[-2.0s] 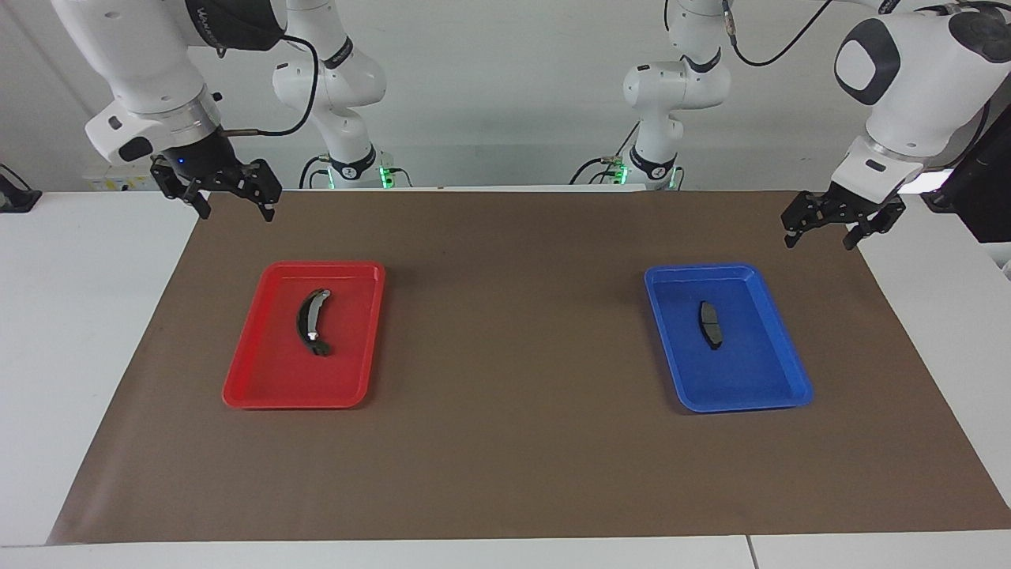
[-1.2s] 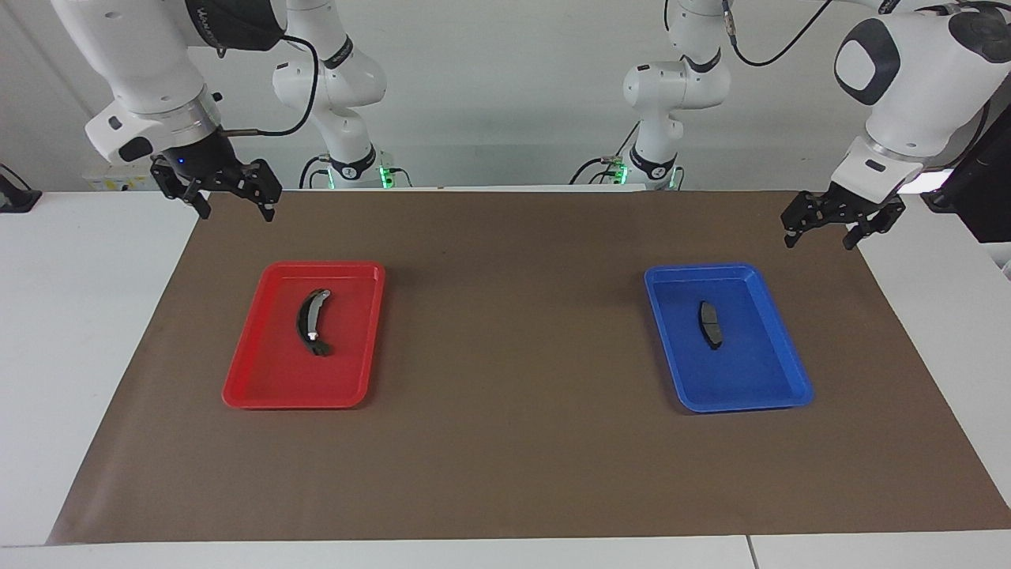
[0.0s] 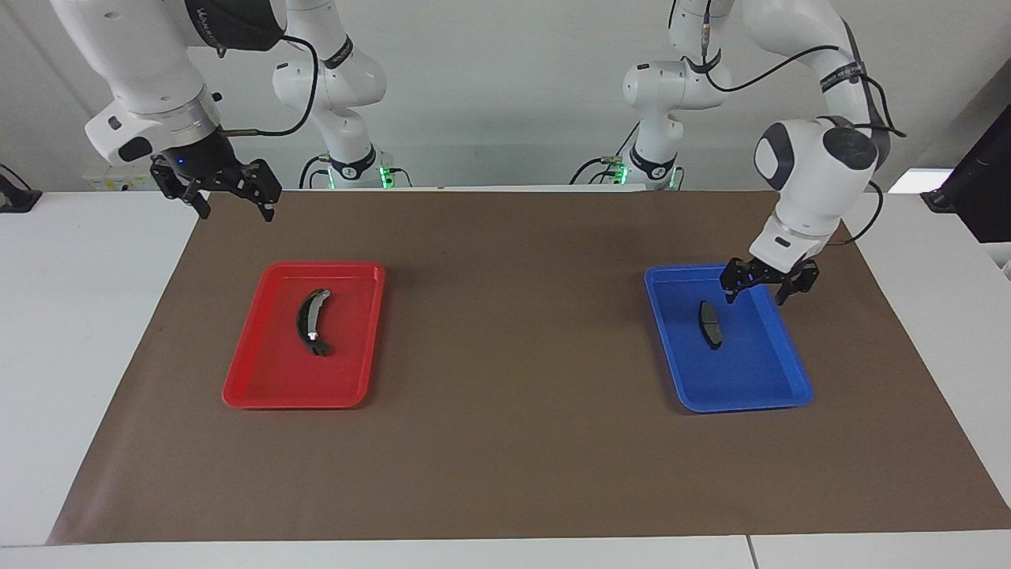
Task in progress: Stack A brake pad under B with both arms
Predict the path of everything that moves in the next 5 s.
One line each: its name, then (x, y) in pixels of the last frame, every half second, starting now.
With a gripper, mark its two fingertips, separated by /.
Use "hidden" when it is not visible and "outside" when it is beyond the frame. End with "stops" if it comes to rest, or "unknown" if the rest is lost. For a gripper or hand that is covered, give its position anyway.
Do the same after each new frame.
small dark flat brake pad: (711, 324) (711, 324) (715, 324) (687, 326) (582, 318) (547, 319) stops
curved black and silver brake shoe: (313, 321) (313, 321) (313, 321) (313, 321) (313, 321) (313, 321) (313, 321) (313, 321) (337, 318) (439, 308) (516, 309)
robot's left gripper: (736, 298)/(782, 299) (703, 327)/(741, 326) (708, 327)/(726, 326) (676, 327)/(694, 326) (570, 321)/(588, 318) (536, 323)/(553, 322) (523, 322)/(560, 319) (560, 312)/(603, 308) (653, 300)/(699, 299) (755, 279)/(805, 279) (791, 244)/(844, 243)
robot's right gripper: (207, 214)/(266, 217) (206, 214)/(265, 217) (206, 214)/(265, 217) (217, 233)/(274, 235) (264, 290)/(312, 290) (284, 323)/(328, 318) (283, 325)/(325, 320) (297, 326)/(317, 324) (318, 321)/(339, 318) (430, 304)/(450, 301) (500, 311)/(520, 310)

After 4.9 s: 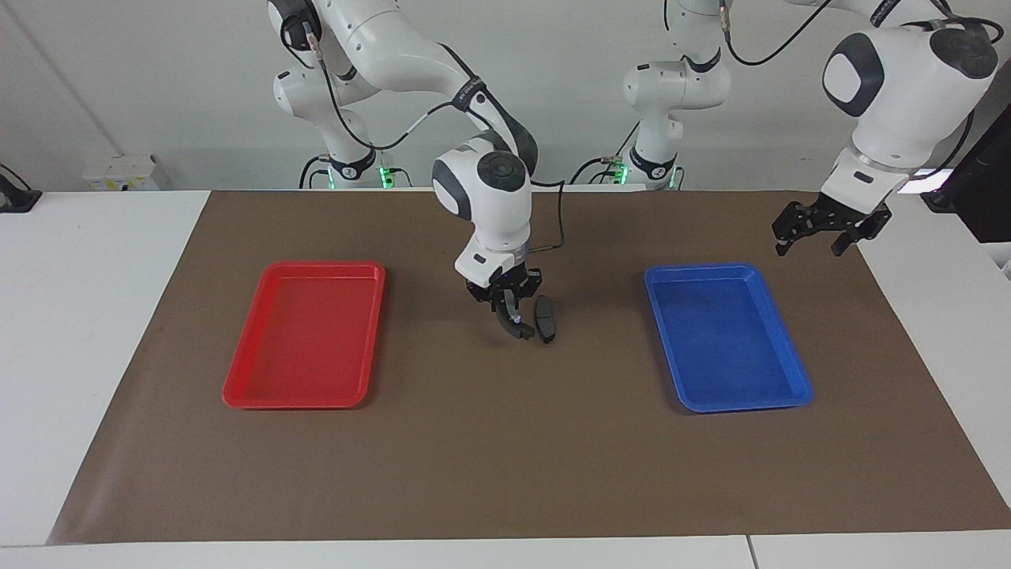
curved black and silver brake shoe: (512, 308) (537, 311) (543, 313) stops
robot's left gripper: (787, 251)/(839, 250) (803, 237)/(855, 235) stops
robot's right gripper: (493, 309)/(513, 308) (519, 313)/(538, 313) (524, 315)/(543, 315) (525, 317)/(545, 317) (525, 318)/(544, 318) (526, 319)/(545, 318) (526, 319)/(545, 318) (527, 319)/(548, 318) (515, 314)/(556, 312) (434, 309)/(484, 312) (314, 281)/(369, 288)

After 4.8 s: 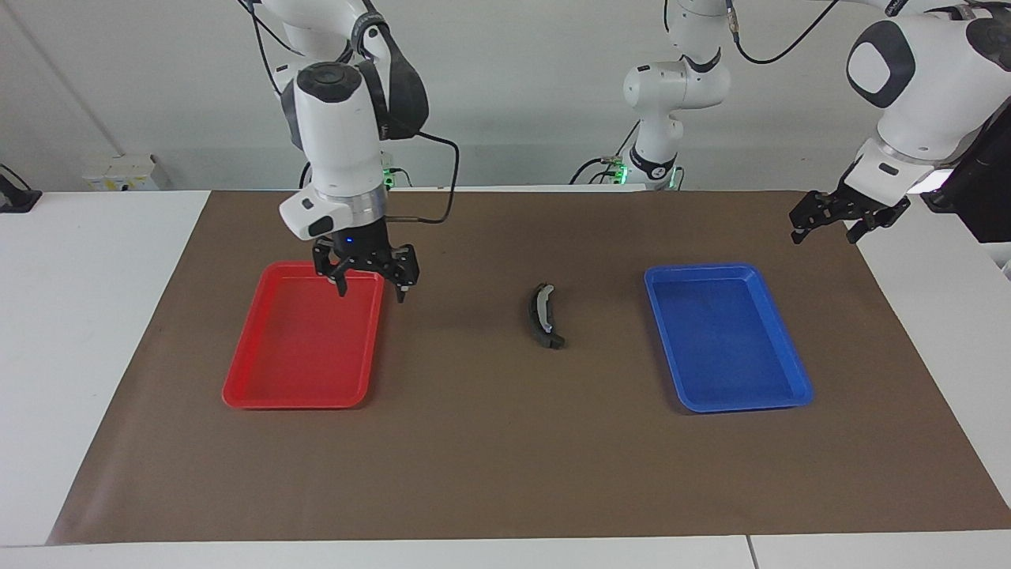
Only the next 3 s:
robot's right gripper: (345, 294)/(398, 300) (264, 242)/(320, 251) (213, 208)/(269, 219) (195, 210)/(250, 218) (209, 209)/(264, 216) stops

